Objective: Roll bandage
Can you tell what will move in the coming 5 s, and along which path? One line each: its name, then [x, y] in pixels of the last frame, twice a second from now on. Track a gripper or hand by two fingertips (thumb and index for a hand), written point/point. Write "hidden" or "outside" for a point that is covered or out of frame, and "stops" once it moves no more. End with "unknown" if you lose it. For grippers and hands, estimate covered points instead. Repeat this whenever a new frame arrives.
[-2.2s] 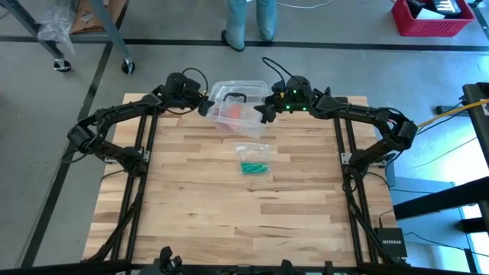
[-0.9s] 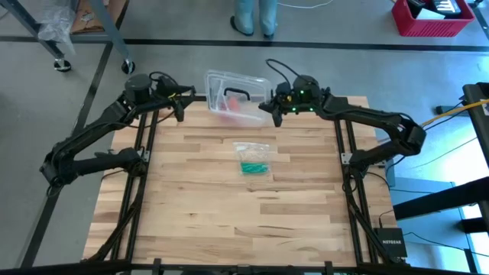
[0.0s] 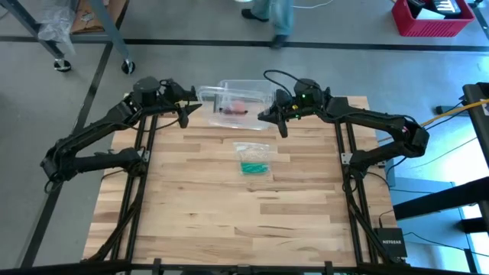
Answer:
clear lid with black handle: [233, 106] [259, 97] [301, 96] [308, 120] [308, 133] [311, 138] stops
robot's left gripper: [197, 94]/[201, 104] [198, 96]/[202, 105] [209, 100]/[212, 110] [218, 105]/[221, 115] [221, 107]/[223, 117] [220, 110]/[222, 120] [223, 118]/[224, 128] [226, 137]/[228, 145] [225, 150]/[230, 154] [233, 148]/[238, 151] [243, 149]/[247, 155]
robot's right gripper: [259, 118]/[259, 116] [278, 110]/[279, 108] [323, 116]/[325, 114] [327, 138]/[328, 136] [319, 149]/[324, 142] [319, 162]/[326, 152] [287, 159]/[291, 148] [273, 159]/[277, 148] [264, 159]/[268, 148] stops

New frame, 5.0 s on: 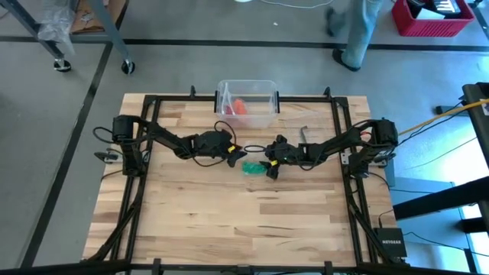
clear bag of green pieces: [254, 159] [251, 153] [247, 131] [248, 105] [252, 89] [264, 100] [261, 111] [260, 117] [261, 106] [257, 94] [261, 98]
robot's left gripper: [243, 149]/[247, 155] [245, 152]/[245, 152] [241, 124]/[242, 124] [243, 78]/[243, 78] [256, 87]/[256, 87] [262, 97]/[262, 98] [261, 107]/[261, 107] [262, 110]/[262, 110] [244, 96]/[247, 104] [212, 99]/[217, 108] [213, 106]/[219, 114]
robot's right gripper: [261, 161]/[265, 150] [262, 161]/[266, 150] [281, 146]/[286, 134] [280, 144]/[286, 133] [279, 145]/[285, 134] [276, 131]/[282, 118] [274, 112]/[279, 97] [275, 110]/[275, 108] [278, 94]/[278, 94] [274, 89]/[274, 89] [266, 103]/[267, 103]

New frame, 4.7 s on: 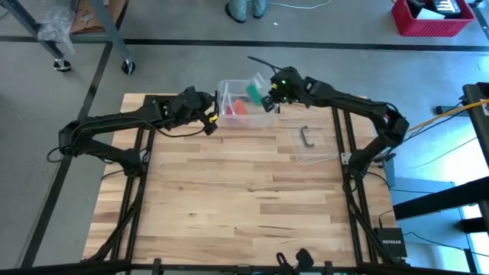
clear lid with black handle: [313, 140] [313, 140] [313, 140] [313, 140] [313, 140] [313, 140] [313, 138] [296, 152] [280, 165] [264, 178] [264, 178]
clear bag of green pieces: [257, 90] [263, 103] stops
robot's left gripper: [212, 102]/[218, 110] [215, 108]/[220, 116] [216, 109]/[221, 118] [216, 109]/[221, 118] [219, 123]/[222, 132] [219, 133]/[222, 142] [220, 138]/[223, 148] [222, 150]/[224, 160] [223, 162]/[225, 171] [231, 166]/[232, 176] [238, 170]/[240, 179]
robot's right gripper: [270, 91]/[271, 91] [268, 102]/[269, 102] [266, 105]/[272, 102] [279, 106]/[286, 100] [296, 133]/[303, 125] [304, 141]/[313, 136] [300, 143]/[308, 139] [289, 156]/[295, 151] [278, 176]/[282, 170] [260, 183]/[262, 175] [283, 167]/[286, 159]

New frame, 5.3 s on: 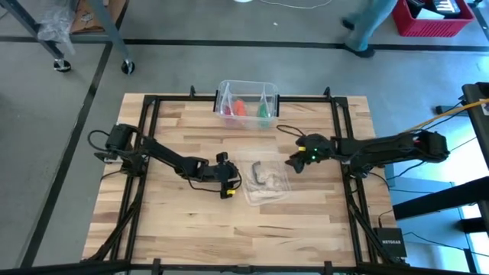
robot's left gripper: [239, 172]/[240, 181] [239, 172]/[240, 181] [240, 171]/[241, 180] [240, 170]/[241, 179] [240, 171]/[241, 180] [239, 178]/[239, 187] [238, 178]/[239, 187] [238, 179]/[239, 188] [232, 181]/[232, 191] [228, 172]/[228, 183] [215, 153]/[216, 165]
robot's right gripper: [286, 162]/[291, 157] [283, 168]/[288, 164] [279, 171]/[285, 167] [278, 171]/[282, 167] [277, 170]/[281, 167] [279, 173]/[284, 170] [274, 174]/[278, 171] [278, 170]/[280, 169] [281, 167]/[281, 167] [270, 169]/[270, 169] [269, 161]/[269, 161]

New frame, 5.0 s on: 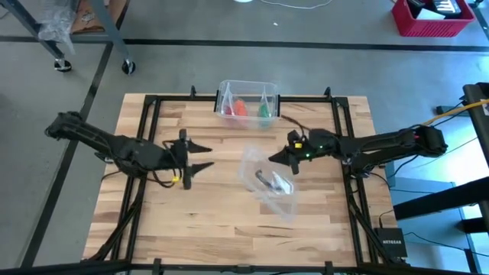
clear lid with black handle: [267, 183] [261, 170] [261, 170] [260, 170] [250, 156] [235, 134] [228, 105] [231, 99] [234, 99] [236, 99] [238, 99]
robot's left gripper: [215, 152]/[216, 164] [243, 158]/[245, 169] [256, 163]/[256, 174] [258, 168]/[256, 180] [256, 169]/[256, 171] [235, 140]/[235, 142] [226, 108]/[226, 109] [229, 101]/[229, 102] [226, 89]/[226, 90] [235, 91]/[235, 92] [239, 97]/[239, 99]
robot's right gripper: [269, 160]/[269, 160] [265, 145]/[265, 145] [265, 143]/[265, 143] [263, 143]/[263, 143] [263, 147]/[263, 143] [282, 148]/[282, 140] [282, 144]/[285, 136] [290, 114]/[295, 108] [280, 109]/[285, 104] [269, 109]/[274, 104] [270, 109]/[275, 104]

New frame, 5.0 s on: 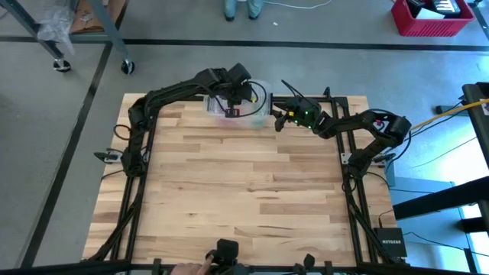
clear lid with black handle: [238, 99] [238, 99] [237, 102] [237, 102] [236, 101] [230, 99] [229, 98] [228, 98] [226, 97] [227, 99] [225, 105]
clear plastic bin: [241, 105] [239, 105] [238, 108] [238, 108] [237, 107] [232, 105] [230, 105] [229, 104] [228, 103] [228, 105] [227, 109]
clear bag of green pieces: [258, 108] [256, 108] [254, 111] [254, 111] [254, 110] [250, 108] [248, 108] [247, 107] [245, 106] [246, 108] [244, 114]
hand on the left: [215, 271]/[212, 257] [219, 270]/[217, 255] [217, 270]/[214, 255] [216, 270]/[213, 257] [216, 270]/[213, 256] [211, 268]/[207, 253] [211, 268]/[208, 253] [213, 269]/[210, 254] [215, 270]/[212, 255] [208, 270]/[204, 256] [192, 272]/[187, 260]
robot's left gripper: [239, 97]/[239, 99] [246, 96]/[245, 98] [242, 100]/[242, 102] [242, 103]/[242, 105] [241, 102]/[241, 104] [235, 98]/[235, 99] [236, 99]/[235, 101] [236, 100]/[236, 102] [237, 105]/[237, 106] [238, 100]/[238, 102] [228, 84]/[229, 92]
robot's right gripper: [270, 109]/[275, 104] [268, 112]/[272, 107] [268, 114]/[272, 109] [280, 112]/[286, 107] [267, 113]/[271, 108] [265, 112]/[269, 107] [262, 109]/[266, 103] [260, 102]/[265, 95] [256, 101]/[261, 94] [259, 101]/[264, 95] [264, 94]/[269, 87]

